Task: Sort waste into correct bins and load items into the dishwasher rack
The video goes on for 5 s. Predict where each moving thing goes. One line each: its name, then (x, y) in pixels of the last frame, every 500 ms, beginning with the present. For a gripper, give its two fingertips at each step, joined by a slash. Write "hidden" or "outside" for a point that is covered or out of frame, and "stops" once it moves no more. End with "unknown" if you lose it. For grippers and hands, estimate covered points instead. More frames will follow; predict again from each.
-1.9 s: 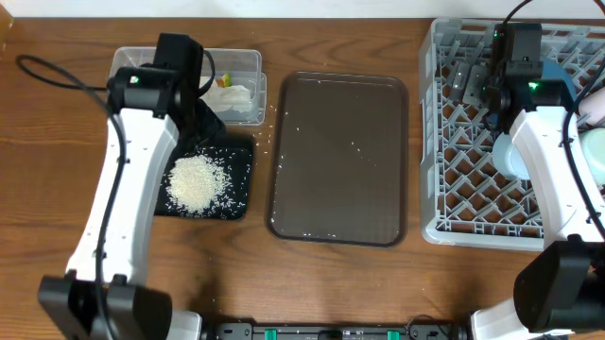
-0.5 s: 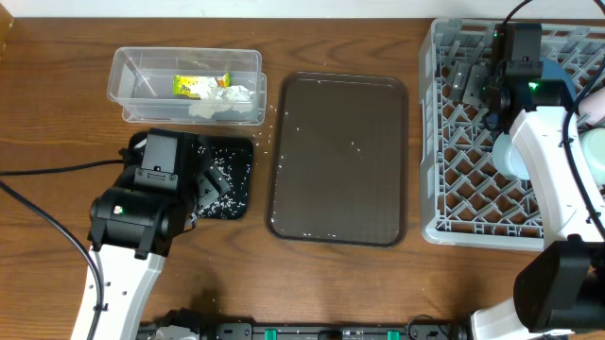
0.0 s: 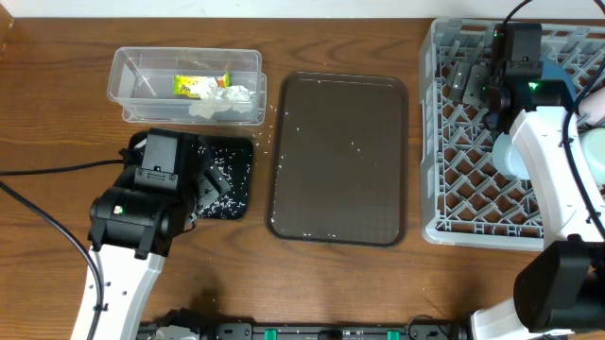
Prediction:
left gripper: (210, 195)/(223, 183) (210, 204)/(224, 193) (197, 189)/(233, 196) (201, 200)/(251, 211) (206, 195)/(253, 213) (192, 185)/(243, 201) (173, 186)/(226, 196) stops

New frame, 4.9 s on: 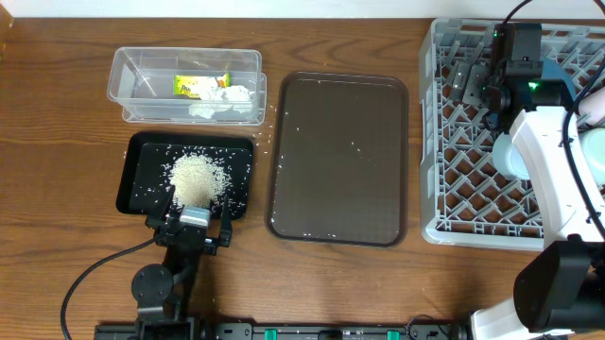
right gripper: (453, 81)/(470, 85) (458, 81)/(475, 84) (454, 87)/(483, 85) (444, 133)/(491, 135) (442, 157)/(493, 164) (441, 177)/(495, 184) (443, 188)/(498, 192) (448, 191)/(503, 194) stops

